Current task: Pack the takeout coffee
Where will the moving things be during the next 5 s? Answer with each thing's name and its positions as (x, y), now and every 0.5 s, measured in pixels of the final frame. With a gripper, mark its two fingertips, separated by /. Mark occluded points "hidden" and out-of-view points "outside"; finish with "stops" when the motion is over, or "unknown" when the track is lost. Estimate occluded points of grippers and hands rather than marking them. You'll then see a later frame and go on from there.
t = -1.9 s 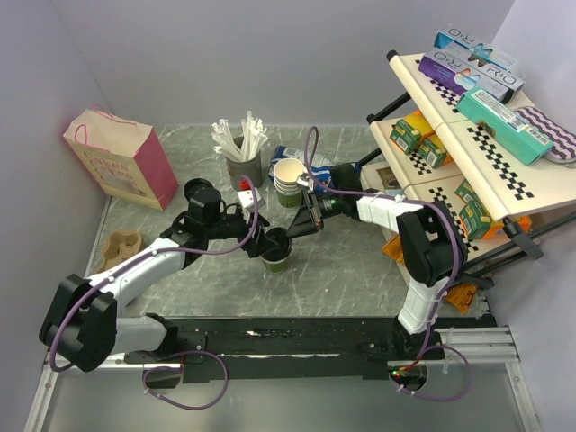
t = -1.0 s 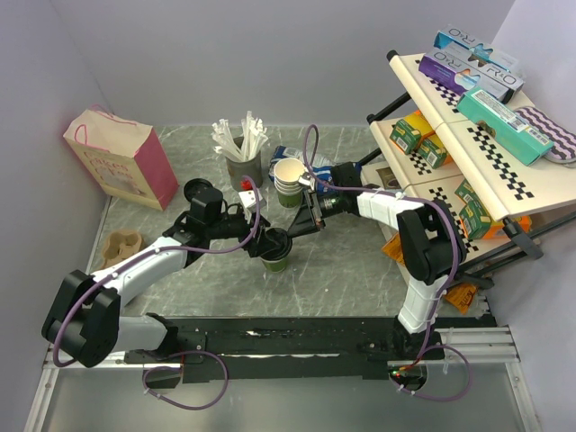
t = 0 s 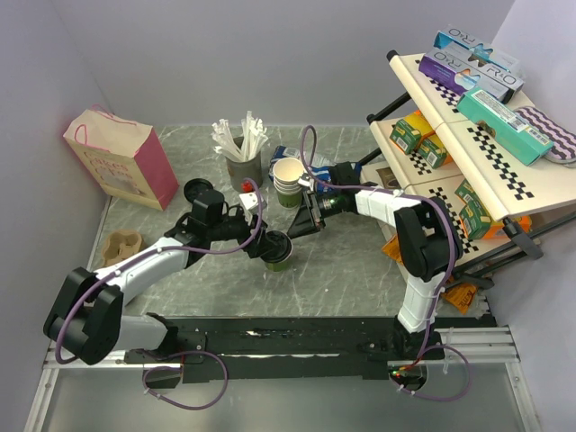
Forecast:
robot's right gripper: (287, 233)/(289, 235) (290, 232)/(292, 233) (291, 231)/(295, 233) (302, 228)/(303, 228) (294, 238)/(294, 238) (290, 240)/(291, 240) (288, 239)/(290, 239) (291, 243)/(294, 243) (296, 229)/(304, 227) (285, 229)/(293, 228) (279, 238)/(286, 238)

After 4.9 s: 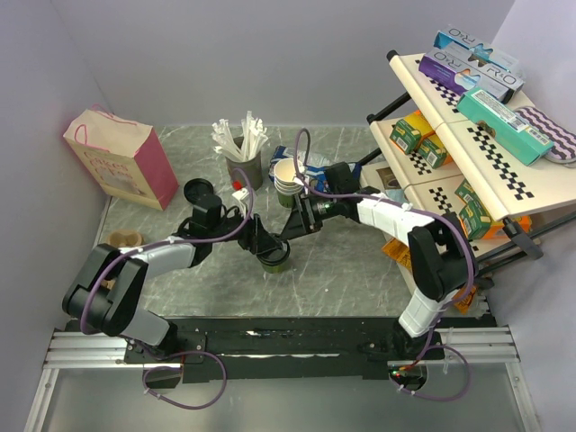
robot's left gripper: (270, 236)/(280, 245) (268, 238)/(278, 247) (266, 238)/(277, 248) (262, 236)/(272, 246) (253, 239)/(264, 244) (253, 246)/(262, 246) (252, 247)/(260, 245) (254, 248)/(261, 246) (254, 247)/(261, 244) (252, 242)/(259, 240) (250, 247)/(258, 245)
robot's right gripper: (280, 237)/(287, 237) (278, 243)/(286, 243) (277, 244)/(284, 245) (277, 244)/(284, 244) (278, 243)/(284, 244) (277, 244)/(283, 245) (275, 246)/(281, 249) (276, 248)/(281, 252) (275, 248)/(282, 250) (274, 250)/(282, 251) (271, 246)/(280, 248)

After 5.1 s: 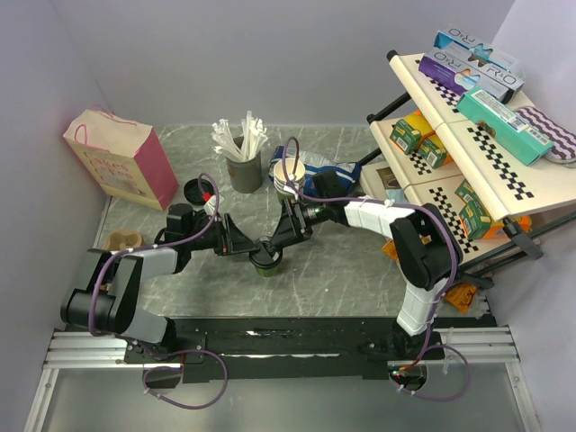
green paper cup: (266, 257) (267, 257) (267, 257) (268, 257) (268, 257) (270, 257) (270, 257) (273, 257) (278, 255) (285, 253) (290, 252)
black cup lid: (265, 253) (266, 253) (266, 253) (267, 253) (268, 252) (269, 251) (269, 251) (272, 251) (278, 250) (284, 249) (290, 247)
robot's left gripper: (250, 249)/(258, 247) (250, 254)/(258, 252) (252, 262)/(260, 260) (253, 261)/(261, 259) (255, 261)/(262, 257) (257, 260)/(264, 256) (256, 256)/(263, 257) (259, 259)/(267, 260) (266, 261)/(278, 259) (272, 254)/(286, 255) (275, 250)/(287, 255)
robot's right gripper: (270, 243)/(279, 245) (265, 238)/(274, 241) (266, 241)/(274, 243) (268, 243)/(275, 247) (269, 243)/(276, 247) (270, 242)/(277, 246) (270, 242)/(276, 246) (270, 242)/(276, 246) (275, 239)/(281, 243) (278, 234)/(285, 239) (285, 228)/(292, 234)

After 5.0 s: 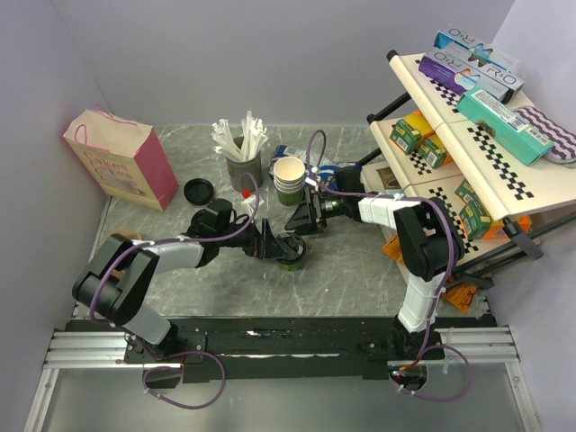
green paper cup: (290, 252) (291, 250) (290, 248) (289, 248) (289, 248) (288, 247) (288, 246) (289, 244) stops
black cup lid: (290, 247) (291, 245) (290, 243) (289, 243) (288, 242) (287, 241) (287, 240) (288, 238) (289, 235) stops
robot's left gripper: (275, 250)/(287, 255) (277, 244)/(287, 245) (271, 245)/(281, 246) (270, 252)/(280, 251) (271, 253)/(280, 253) (271, 254)/(279, 253) (270, 256)/(279, 254) (271, 257)/(280, 251) (270, 259)/(281, 248) (268, 262)/(281, 249) (267, 263)/(281, 249)
robot's right gripper: (285, 228)/(292, 234) (290, 228)/(298, 233) (298, 233)/(307, 238) (296, 240)/(304, 245) (294, 240)/(302, 245) (292, 238)/(300, 244) (292, 238)/(300, 244) (291, 237)/(300, 242) stops

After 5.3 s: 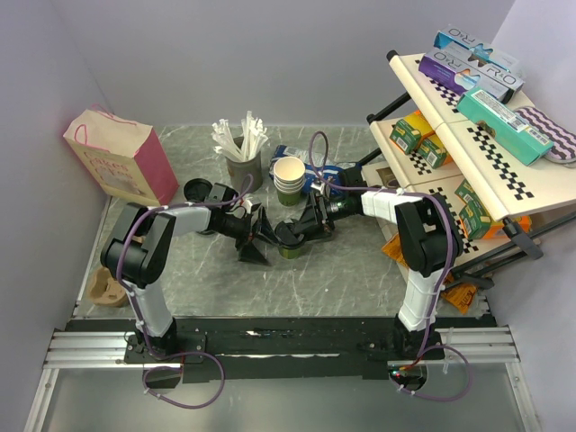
green paper cup: (290, 240) (290, 239) (289, 237) (283, 238) (280, 237) (279, 237) (278, 237) (279, 235) (281, 234) stops
black cup lid: (290, 233) (290, 232) (289, 230) (283, 227) (280, 230) (278, 230) (277, 230) (279, 229) (280, 227) stops
robot's left gripper: (266, 264)/(281, 249) (265, 266)/(281, 249) (265, 252)/(281, 243) (265, 231)/(279, 228) (263, 237)/(276, 233) (263, 242)/(273, 234) (265, 247)/(271, 234) (266, 242)/(273, 230) (268, 239)/(275, 228) (269, 235)/(276, 226) (265, 226)/(274, 218)

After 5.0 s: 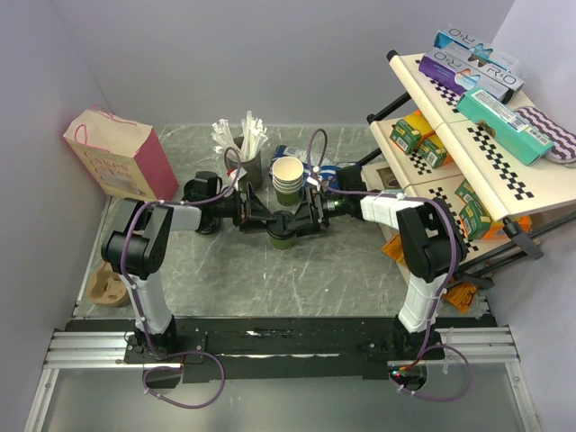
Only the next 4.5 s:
green paper cup: (283, 231) (283, 231) (283, 231) (283, 231) hidden hidden hidden hidden (295, 217) (295, 217)
black cup lid: (282, 225) (282, 225) (282, 225) hidden hidden hidden hidden hidden (295, 211) (295, 211)
robot's left gripper: (266, 227)/(275, 218) (248, 215)/(261, 217) (210, 209)/(228, 212) (167, 170)/(186, 162) (164, 168)/(182, 160) (167, 170)/(184, 162) (168, 170)/(185, 162) (143, 130)/(168, 130) (92, 112)/(124, 112) (88, 116)/(116, 113)
robot's right gripper: (287, 228)/(296, 233) (297, 225)/(310, 223) (291, 216)/(294, 202) (244, 257)/(244, 257) (256, 257)/(256, 257) (270, 248)/(270, 248) (277, 241)/(277, 241) (250, 246)/(249, 233) (256, 185)/(263, 165) (269, 196)/(277, 178)

